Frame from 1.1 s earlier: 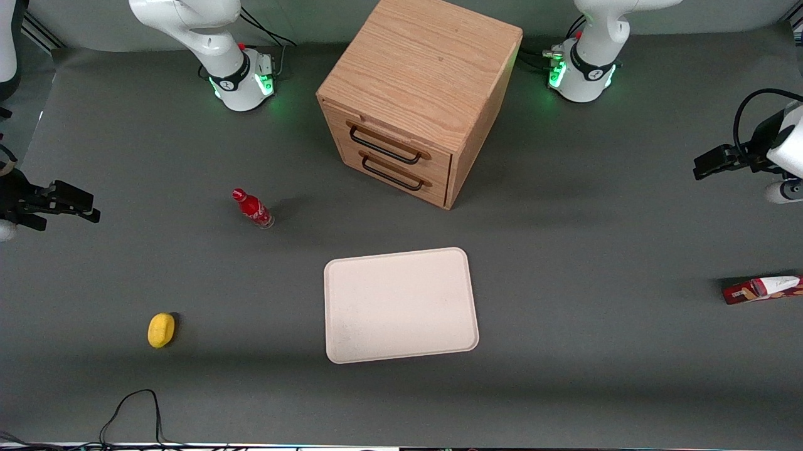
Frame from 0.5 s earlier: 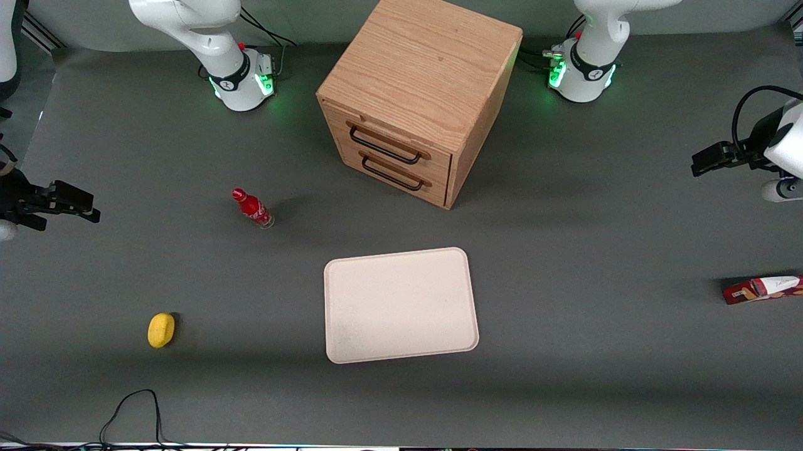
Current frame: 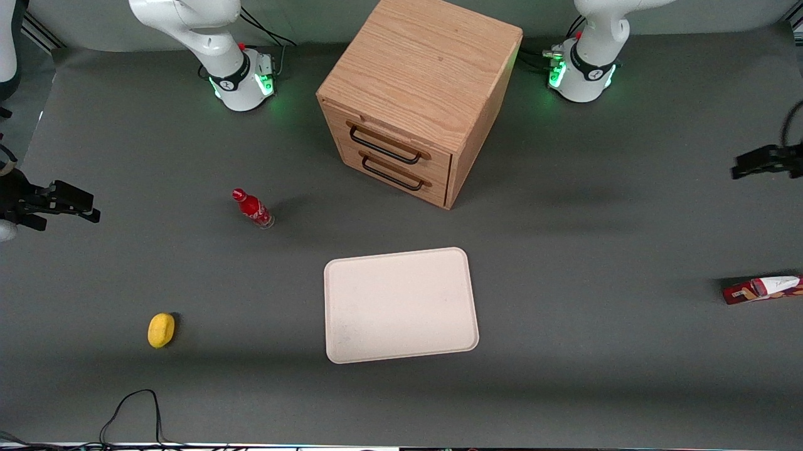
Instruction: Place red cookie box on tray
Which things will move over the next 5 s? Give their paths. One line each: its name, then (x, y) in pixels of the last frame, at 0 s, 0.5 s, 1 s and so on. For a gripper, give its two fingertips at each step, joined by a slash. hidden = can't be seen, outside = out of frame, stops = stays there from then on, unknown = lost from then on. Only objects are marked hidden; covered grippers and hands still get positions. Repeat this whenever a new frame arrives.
red cookie box: (765, 289) (765, 289) (765, 289) (765, 289) (765, 289) (765, 289) (766, 289) (770, 281) (774, 273) (785, 247) (799, 210)
right gripper: (737, 159)/(733, 175) outside outside outside outside (781, 256)/(799, 287) (779, 258)/(795, 294) outside outside outside outside

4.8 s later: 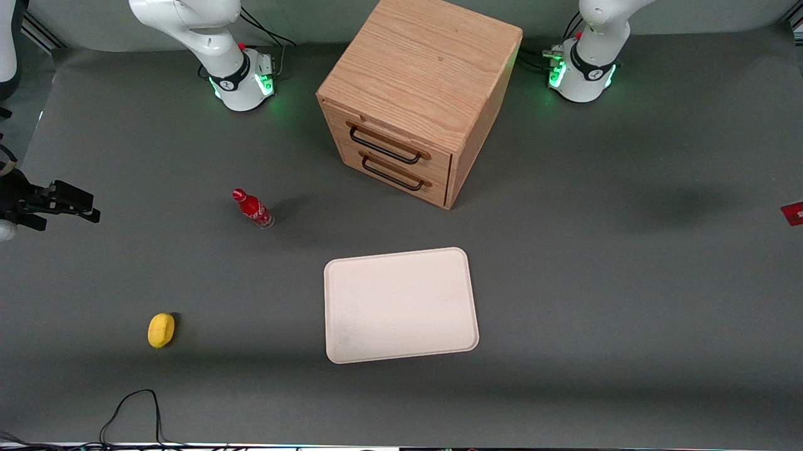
red cookie box: (801, 212) (795, 207) (708, 212) (576, 232) (478, 276) (461, 298) stops
right gripper: outside outside (701, 179)/(709, 195) (568, 203)/(583, 216) (463, 260)/(481, 266) (444, 286)/(463, 291) (442, 294)/(461, 299) (440, 294)/(459, 299) (436, 292)/(445, 303) (481, 273)/(483, 286) (576, 227)/(579, 241)

